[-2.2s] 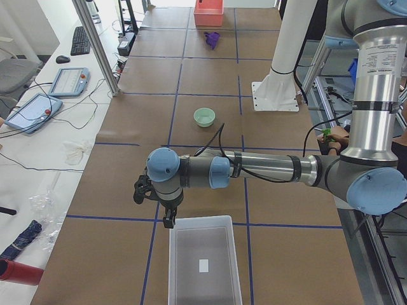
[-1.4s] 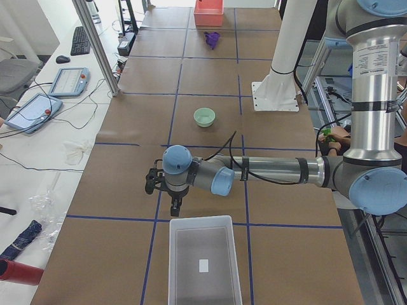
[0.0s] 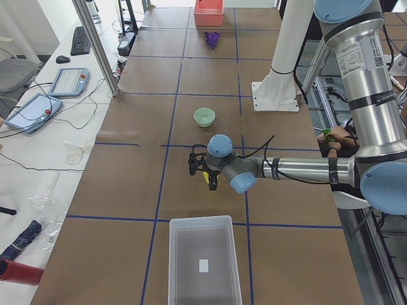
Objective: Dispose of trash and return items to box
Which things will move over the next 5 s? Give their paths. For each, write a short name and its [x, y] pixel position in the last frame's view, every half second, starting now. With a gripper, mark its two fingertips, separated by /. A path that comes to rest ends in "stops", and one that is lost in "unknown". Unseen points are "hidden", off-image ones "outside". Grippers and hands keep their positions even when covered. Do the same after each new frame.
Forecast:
yellow cup: [209, 176] [209, 176] [209, 175] [209, 175] [210, 163] [207, 158] [203, 154] [199, 150] [193, 152] [182, 176] [171, 205]
robot's left gripper: [211, 186]/[210, 168] [213, 188]/[212, 171] [213, 187]/[212, 172] [210, 179]/[210, 177] [212, 167]/[212, 166] [209, 157]/[209, 156] [203, 156]/[204, 155] [200, 155]/[200, 154] [189, 160]/[189, 160] [180, 178]/[180, 177] [164, 214]/[165, 213]
robot's right gripper: [201, 2]/outside [201, 2]/outside [201, 2]/outside [200, 3]/outside [201, 4]/[202, 1] [203, 18]/[204, 14] [209, 29]/[210, 25] [210, 37]/[212, 33] [211, 41]/[213, 36] [212, 42]/[214, 37] [213, 42]/[214, 40]

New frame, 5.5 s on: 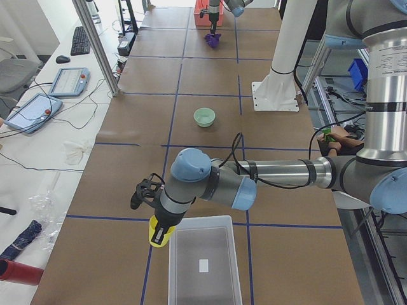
yellow cup: [162, 231] [167, 251] [182, 245] [198, 236] [199, 238] stops
purple cloth: [212, 39] [206, 26] [201, 13] [195, 1] hidden hidden hidden hidden [208, 0] [208, 6] [207, 11]
robot's left gripper: [157, 239]/[157, 238] [162, 261]/[162, 260] [181, 257]/[181, 257] [195, 242]/[195, 241] [200, 246]/[200, 245] [189, 235]/[192, 220] [170, 197]/[177, 176] [176, 152]/[179, 134] [191, 132]/[192, 116] [199, 121]/[198, 106] [208, 119]/[206, 106]
robot's right gripper: [213, 39]/[214, 38] [208, 26]/[208, 26] [199, 6]/[199, 6] outside outside outside outside outside outside outside outside

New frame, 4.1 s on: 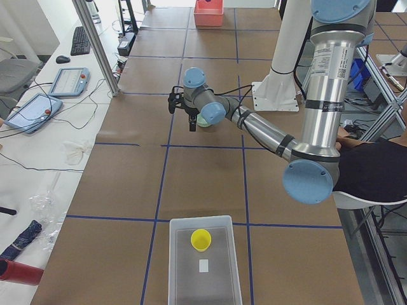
pale green bowl: [204, 117] [204, 117] [204, 117] [204, 117] [203, 115] [199, 110] [196, 106] [186, 114] [174, 138] [168, 173] [176, 218]
purple cloth: [208, 0] [208, 7] [207, 11] stops
robot's left gripper: [193, 130]/[193, 114] [200, 120]/[200, 105] [208, 121]/[206, 107] [206, 129]/[204, 116] [206, 132]/[204, 122] [205, 127]/[205, 125] [202, 117]/[202, 116] [186, 122]/[186, 121] [172, 144]/[172, 143] [159, 186]/[159, 185] [170, 238]/[171, 237]
robot's right gripper: outside outside outside outside [205, 2]/outside [205, 2]/outside [205, 3]/outside [204, 6]/[204, 2] stops

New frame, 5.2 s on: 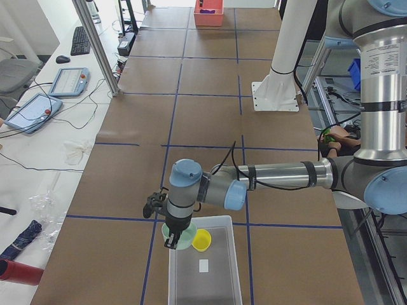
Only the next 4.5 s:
pale green bowl: [179, 234] [191, 264] [194, 283] [195, 291] stops
robot's left gripper: [176, 255]/[176, 255] [186, 280]/[186, 279] [189, 294]/[194, 281] [180, 293]/[190, 268] [174, 258]/[182, 233] [172, 231]/[177, 207] [172, 227]/[176, 203] stops

